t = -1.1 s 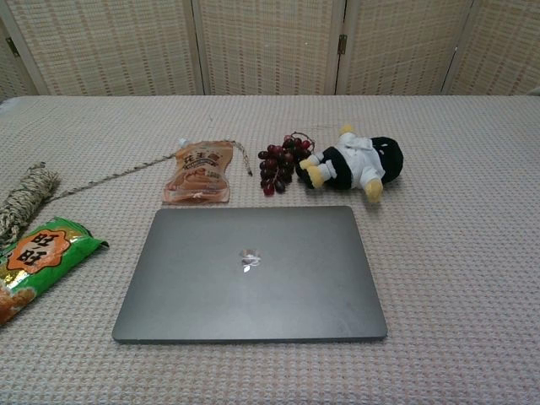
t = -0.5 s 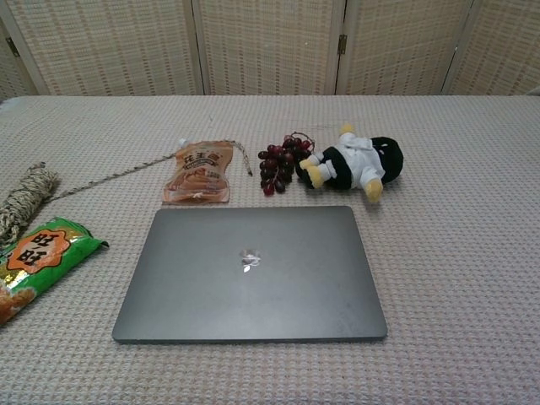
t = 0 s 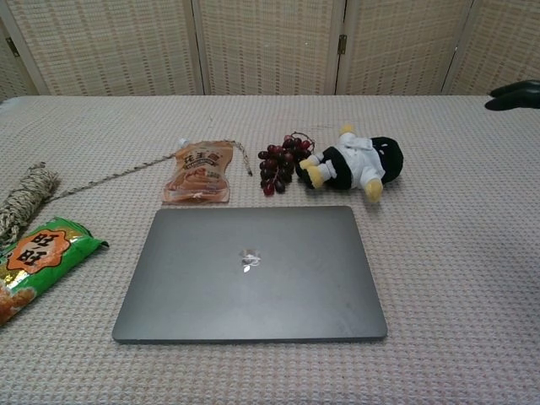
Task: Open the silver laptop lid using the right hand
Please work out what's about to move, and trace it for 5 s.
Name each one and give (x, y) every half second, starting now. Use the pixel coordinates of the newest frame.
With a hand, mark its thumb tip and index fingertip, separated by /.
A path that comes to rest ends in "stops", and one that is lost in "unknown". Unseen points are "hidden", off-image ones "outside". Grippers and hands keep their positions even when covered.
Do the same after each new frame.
silver laptop: (251, 275) (251, 275) (251, 275) (251, 275) (251, 275) (251, 271) (251, 265) (249, 260) (245, 249) (240, 236) (236, 230)
orange snack pouch: (199, 173) (199, 173) (199, 173) (199, 173) (199, 173) (199, 173) (200, 172) (199, 170) (197, 164) (194, 156) (193, 153)
right robot hand: (538, 190)/(486, 105) (368, 268)/(298, 185) (285, 315)/(212, 244) (262, 345)/(184, 284) (247, 350)/(170, 292) (242, 344)/(169, 285) (242, 335)/(172, 277) (239, 326)/(172, 273) (233, 304)/(170, 260) (225, 275)/(167, 240) (219, 259)/(159, 222)

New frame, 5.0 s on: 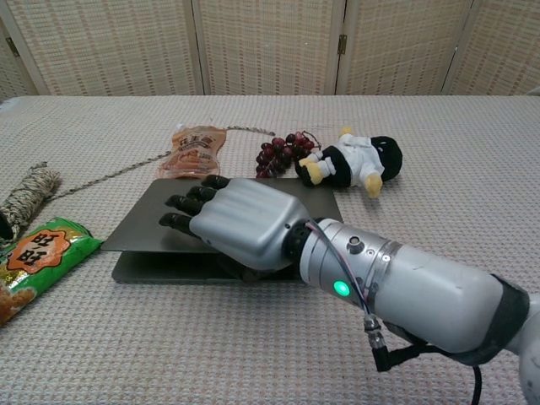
silver laptop: (236, 230) (235, 226) (237, 223) (240, 221) (239, 219) (235, 217) (232, 191) (231, 172) (231, 159) stops
black and white plush doll: (352, 162) (351, 161) (351, 160) (352, 159) (351, 159) (351, 159) (349, 156) (348, 153) stops
left robot hand: (0, 300)/(12, 236) (25, 312)/(93, 245) (66, 320)/(130, 262) (80, 323)/(142, 268) (83, 321)/(143, 268) (81, 321)/(141, 269) (79, 322)/(140, 270) (82, 323)/(144, 271) (85, 323)/(147, 272) (85, 324)/(147, 273) (83, 311)/(146, 256)
right robot hand: (219, 259)/(159, 222) (217, 241)/(160, 204) (219, 238)/(163, 201) (221, 238)/(165, 202) (235, 237)/(182, 200) (249, 198)/(198, 154) (267, 132)/(228, 95) (272, 94)/(238, 60) (275, 62)/(242, 28) (292, 46)/(262, 12) (291, 46)/(263, 4)

